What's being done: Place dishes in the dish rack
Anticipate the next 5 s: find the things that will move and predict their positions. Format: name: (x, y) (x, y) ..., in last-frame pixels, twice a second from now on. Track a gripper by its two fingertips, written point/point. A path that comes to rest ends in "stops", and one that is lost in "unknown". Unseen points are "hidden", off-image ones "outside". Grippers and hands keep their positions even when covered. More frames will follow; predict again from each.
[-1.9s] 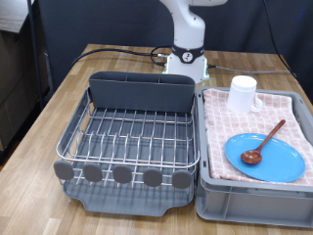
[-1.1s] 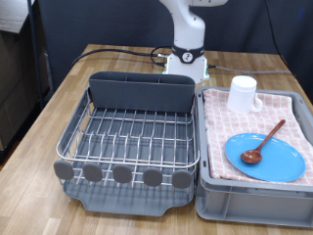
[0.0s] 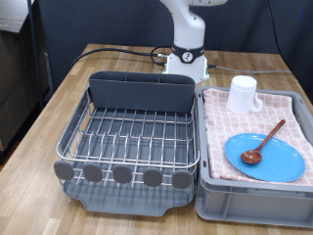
gripper: outside outside/(286, 2) (264, 3)/(303, 12) (267, 28)/(308, 38) (266, 51)/(305, 60) (264, 64)/(303, 73) (262, 83)/(299, 93) (259, 100)/(296, 107) (254, 108)/(290, 115) (252, 117)/(287, 124) (248, 127)/(283, 134)

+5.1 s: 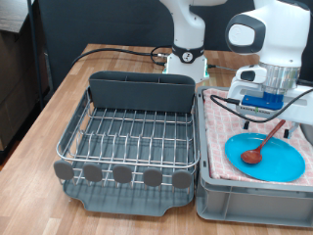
brown wooden spoon: (262, 144) (262, 144) (261, 144) (262, 145) (266, 140) (271, 122) (264, 106) (232, 93) (213, 74) (201, 66) (188, 63)
gripper: (248, 129)/(282, 136) (247, 135)/(281, 143) (250, 138)/(280, 146) (262, 142)/(270, 144) (265, 140)/(269, 141) (271, 119)/(274, 120) (265, 104)/(268, 105) (239, 91)/(242, 92) (217, 75)/(219, 77) (207, 64)/(208, 66) (190, 63)/(191, 65)

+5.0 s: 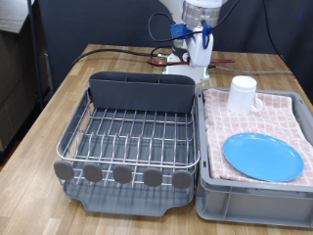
brown wooden spoon: (188, 63) (183, 56) (180, 55) (178, 56) (180, 55) (176, 63) (169, 69) (163, 73) (158, 84) (151, 88) (151, 88)
gripper: (190, 63)/(191, 65) (184, 56)/(184, 57) (183, 56)/(183, 57) (180, 57)/(181, 58) (183, 56)/(183, 58) (180, 63)/(180, 64) (172, 68)/(172, 70) (166, 71)/(166, 73) (162, 68)/(162, 78) (164, 62)/(164, 77) (173, 51)/(174, 66)

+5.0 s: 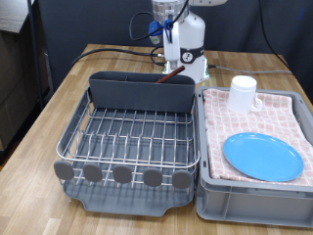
gripper: (173, 51)/(174, 66) (189, 42)/(199, 56) (200, 41)/(218, 55) (207, 48)/(232, 62) (231, 60)/(259, 75) (242, 80)/(273, 94) (235, 102)/(263, 111) (233, 103)/(261, 112) (232, 106)/(259, 115) (232, 110)/(257, 119) (227, 120)/(251, 129)

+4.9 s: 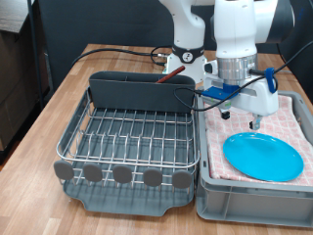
blue plate: (263, 157) (263, 157) (263, 157) (263, 157) (263, 157) (270, 156) (276, 155) (278, 155) (277, 155) (275, 153) (273, 151)
gripper: (227, 119)/(252, 128) (228, 126)/(254, 134) (232, 132)/(258, 139) (233, 132)/(260, 138) (230, 135)/(257, 140) (232, 139)/(257, 143) (238, 142)/(244, 144) (240, 143)/(242, 143) (239, 143)/(241, 144) (237, 142)/(238, 142) (234, 138)/(235, 139)

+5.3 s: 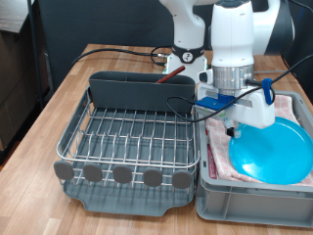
blue plate: (271, 150) (270, 146) (269, 141) (267, 137) (256, 129) (247, 117) (238, 105) (228, 93) (220, 85) (208, 80) (170, 75)
gripper: (233, 135)/(234, 136) (233, 128)/(233, 129) (235, 118)/(236, 118) (235, 110)/(235, 110) (228, 102)/(228, 103) (223, 88)/(223, 89) (215, 73)/(216, 73) (207, 59)/(207, 60) (202, 49)/(203, 50) (196, 46)/(197, 46) (148, 39)/(149, 39)

